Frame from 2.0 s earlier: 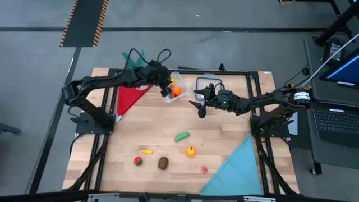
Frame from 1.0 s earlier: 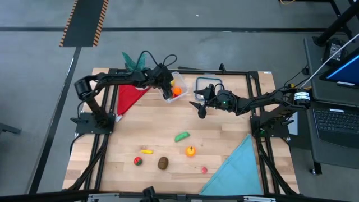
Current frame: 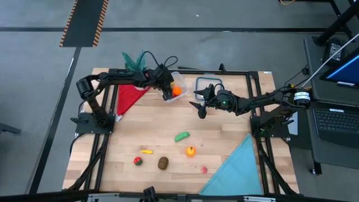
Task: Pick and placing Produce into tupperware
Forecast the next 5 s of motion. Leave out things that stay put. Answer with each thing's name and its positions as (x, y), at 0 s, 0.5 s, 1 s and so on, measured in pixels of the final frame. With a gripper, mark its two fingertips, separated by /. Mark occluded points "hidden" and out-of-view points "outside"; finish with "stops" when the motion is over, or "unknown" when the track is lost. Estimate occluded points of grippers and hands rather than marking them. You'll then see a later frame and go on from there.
robot's left gripper: (171, 85)/(173, 89) (172, 84)/(173, 88) (162, 102)/(162, 106) (158, 118)/(157, 121) (157, 120)/(156, 125) (151, 122)/(150, 131) (149, 131)/(148, 139) (145, 143)/(145, 150) (146, 150)/(146, 157) (147, 148)/(147, 155) (147, 149)/(147, 154)
robot's right gripper: (190, 102)/(194, 93) (189, 102)/(193, 92) (188, 111)/(189, 99) (187, 115)/(188, 103) (187, 115)/(188, 103) (187, 115)/(188, 103) (187, 117)/(188, 105) stops

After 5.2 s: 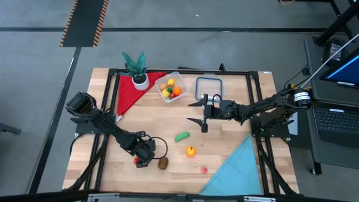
small yellow toy corn: hidden hidden hidden (147, 130) (147, 120) (147, 114) (146, 109) (146, 104) (148, 100) (157, 93) (168, 86)
robot's left gripper: (146, 150)/(147, 153) (146, 151)/(146, 151) (147, 142)/(147, 142) (146, 122)/(146, 122) (150, 121)/(150, 121) (151, 122)/(151, 122) (151, 111)/(151, 111) (149, 105)/(149, 105) (150, 100)/(150, 100) (159, 94)/(159, 94) (170, 86)/(170, 86)

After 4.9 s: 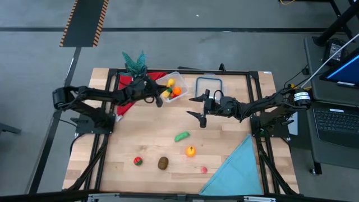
robot's left gripper: (169, 87)/(169, 87) (174, 84)/(174, 84) (174, 87)/(174, 87) (178, 88)/(178, 88) (179, 92)/(179, 92) (180, 89)/(181, 92) (177, 84)/(178, 89) (172, 95)/(172, 100) (162, 114)/(161, 120) (158, 126)/(156, 131) (156, 129)/(154, 135)
robot's right gripper: (187, 111)/(189, 100) (187, 111)/(189, 100) (187, 112)/(189, 100) (187, 112)/(189, 100) (187, 112)/(189, 100) (187, 112)/(189, 100) (187, 112)/(189, 100) (187, 115)/(188, 103) (188, 124)/(187, 112) (188, 132)/(186, 120) (190, 132)/(189, 120)

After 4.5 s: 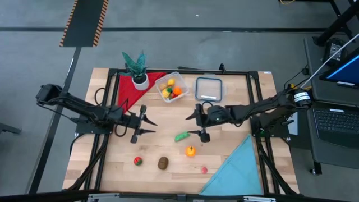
green toy cucumber: (182, 136) (182, 136) (182, 136) (182, 136) (182, 136) (182, 136) (181, 137) (179, 134) (177, 126) (180, 111) (180, 106)
robot's left gripper: (158, 126)/(156, 131) (156, 129)/(154, 135) (156, 130)/(155, 134) (156, 130)/(155, 134) (156, 131)/(155, 134) (156, 131)/(155, 133) (156, 131)/(155, 133) (155, 132)/(155, 132) (156, 132)/(155, 132) (157, 122)/(157, 125) (158, 119)/(158, 123)
robot's right gripper: (188, 132)/(186, 120) (190, 132)/(189, 120) (187, 133)/(186, 122) (186, 138)/(185, 128) (185, 142)/(184, 132) (185, 143)/(183, 134) (185, 141)/(184, 136) (182, 141)/(182, 137) (179, 128)/(179, 124) (184, 113)/(183, 109) (182, 110)/(182, 106)

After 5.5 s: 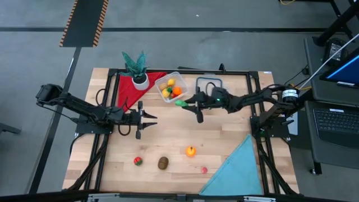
green toy cucumber: (182, 104) (186, 109) (179, 110) (174, 109) (174, 109) (175, 109) (175, 109) (175, 108) (173, 105) (169, 100) (165, 93)
robot's left gripper: (158, 118)/(158, 123) (158, 110)/(158, 115) (164, 110)/(164, 114) (175, 106)/(176, 114) (180, 105)/(180, 113) (180, 106)/(180, 111) (180, 107)/(180, 112) (180, 107)/(180, 111) (179, 102)/(179, 107) (173, 98)/(174, 103) (167, 89)/(169, 93)
robot's right gripper: (182, 107)/(182, 103) (186, 112)/(185, 108) (178, 113)/(178, 108) (175, 113)/(175, 108) (175, 113)/(175, 109) (175, 113)/(175, 109) (175, 113)/(175, 109) (175, 114)/(174, 107) (175, 112)/(175, 105) (181, 110)/(180, 103) (193, 101)/(195, 94)

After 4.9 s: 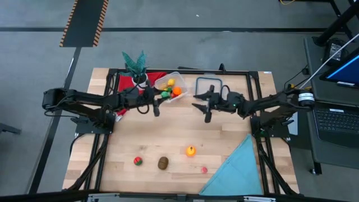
green toy cucumber: (165, 94) (165, 91) (165, 89) (168, 82) (172, 79) (173, 83) (173, 85) stops
robot's left gripper: (169, 92)/(170, 96) (166, 88)/(168, 91) (166, 88)/(168, 91) (172, 82)/(173, 85) (175, 77)/(176, 81) (178, 81)/(179, 84) (178, 81)/(180, 85) (177, 80)/(179, 85) (179, 84)/(180, 89) (171, 98)/(171, 103) (149, 111)/(150, 117)

